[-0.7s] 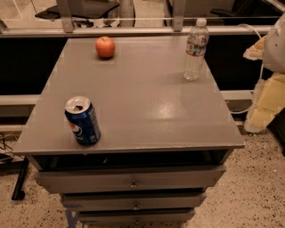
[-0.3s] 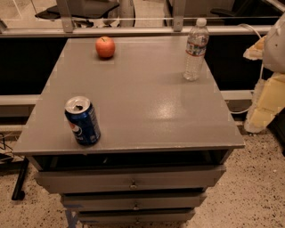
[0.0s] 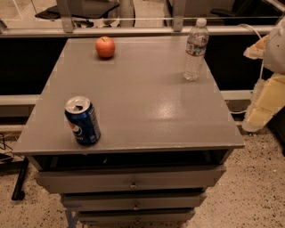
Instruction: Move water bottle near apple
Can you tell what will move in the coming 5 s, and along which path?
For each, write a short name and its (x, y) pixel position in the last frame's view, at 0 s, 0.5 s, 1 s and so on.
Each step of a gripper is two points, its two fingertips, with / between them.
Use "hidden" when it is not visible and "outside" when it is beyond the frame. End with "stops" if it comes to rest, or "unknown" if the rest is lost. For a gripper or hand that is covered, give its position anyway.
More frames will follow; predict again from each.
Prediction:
clear plastic water bottle: (195, 51) (195, 51) (195, 51) (195, 51) (195, 51) (194, 51) (194, 43) (193, 36) (192, 36) (179, 32) (154, 25)
robot gripper with yellow fingers: (248, 127)/(245, 54) (235, 111)/(244, 44) (221, 91)/(238, 37) (206, 70)/(229, 30) (191, 57)/(216, 27) (184, 49)/(199, 31) (182, 38)/(192, 26) (181, 30)/(191, 19) (180, 29)/(190, 19) (168, 27)/(177, 16) (143, 21)/(151, 11)

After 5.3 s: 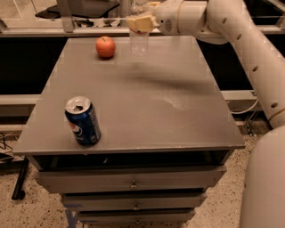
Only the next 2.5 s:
clear plastic water bottle: (139, 25) (129, 30) (123, 33) (121, 35) stops
robot gripper with yellow fingers: (127, 21)/(136, 11) (116, 25)/(124, 14) (111, 27)/(119, 17) (109, 29)/(117, 19) (109, 31)/(116, 20) (105, 37)/(116, 20)

